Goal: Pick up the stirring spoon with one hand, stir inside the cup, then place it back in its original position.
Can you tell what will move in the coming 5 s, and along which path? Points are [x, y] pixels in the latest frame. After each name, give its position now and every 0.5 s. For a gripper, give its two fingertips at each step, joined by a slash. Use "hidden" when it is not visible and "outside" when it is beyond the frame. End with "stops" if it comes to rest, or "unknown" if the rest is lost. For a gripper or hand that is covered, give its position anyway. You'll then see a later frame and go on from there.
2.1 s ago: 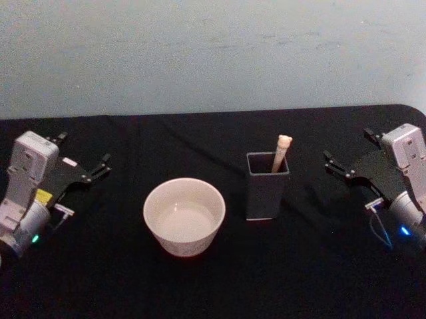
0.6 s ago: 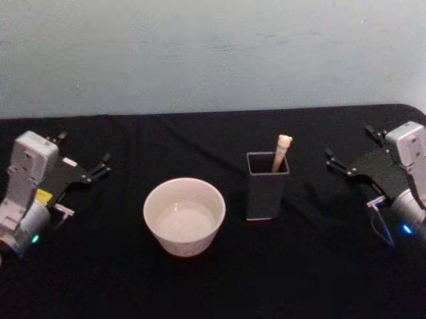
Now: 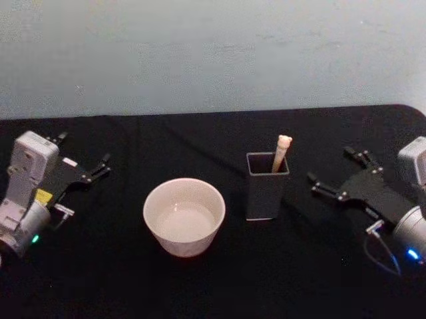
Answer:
metal spoon with cream handle: [275, 172] [275, 172] [275, 172] [275, 172] [275, 172] [275, 172] [275, 172] [276, 171] [276, 171] [276, 161] [287, 128]
robot's right gripper: [312, 176]/[347, 151] [281, 179]/[314, 154] [272, 159]/[306, 137] [269, 155]/[301, 134] [266, 152]/[299, 132] [266, 152]/[299, 132] [272, 148]/[292, 135] [279, 145]/[287, 140] [279, 145]/[287, 140] [282, 132]/[290, 127] [299, 97]/[307, 93]

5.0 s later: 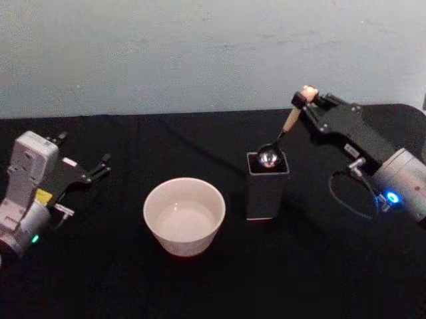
metal spoon with cream handle: [287, 128] [268, 96] [214, 134] [196, 172] [186, 185] [182, 181] [189, 182] [196, 198] [186, 213] [189, 210] [192, 207]
robot's right gripper: [299, 97]/[307, 93] [285, 63]/[293, 59] [221, 101]/[229, 95] [190, 149]/[197, 141] [172, 176]/[178, 167] [164, 168]/[170, 160] [184, 150]/[191, 143] [195, 175]/[202, 167] [169, 189]/[175, 181] [172, 157]/[179, 150] [193, 159]/[200, 152]

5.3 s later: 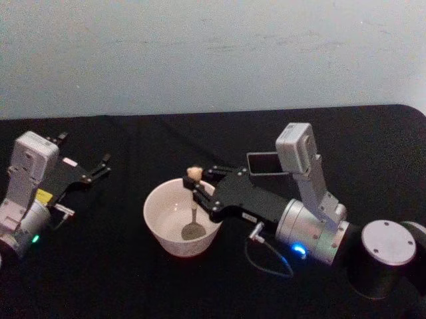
metal spoon with cream handle: [194, 205] [186, 195] [184, 185] [192, 199] [182, 212] [186, 204] [190, 195] [195, 180] [225, 133] [271, 122] [278, 132]
robot's right gripper: [188, 179]/[195, 171] [163, 181]/[170, 173] [176, 157]/[183, 150] [191, 171]/[197, 164] [170, 188]/[177, 180] [169, 164]/[176, 157] [189, 166]/[196, 159] [191, 153]/[198, 146] [225, 100]/[233, 94] [281, 87]/[291, 82] [285, 100]/[294, 95]

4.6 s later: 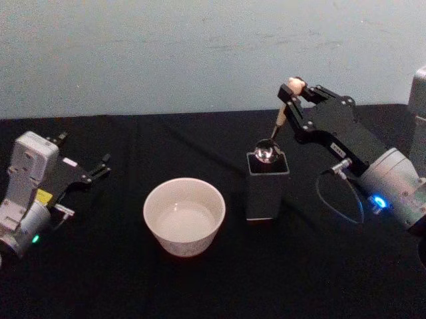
metal spoon with cream handle: [280, 122] [277, 135] [274, 154] [273, 162] [273, 167] [273, 169] stops
robot's right gripper: [285, 89]/[295, 84] [283, 101]/[293, 97] [277, 122]/[286, 118] [273, 139]/[281, 135] [274, 142]/[282, 138] [274, 141]/[283, 138] [272, 141]/[284, 136] [263, 145]/[292, 132] [260, 147]/[296, 130] [307, 98]/[356, 83] [322, 151]/[365, 143]

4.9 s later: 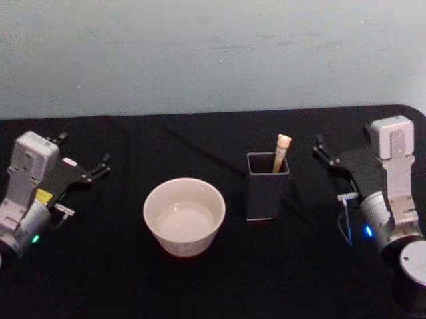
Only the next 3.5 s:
robot's right gripper: [322, 141]/[367, 131] [322, 163]/[365, 156] stops

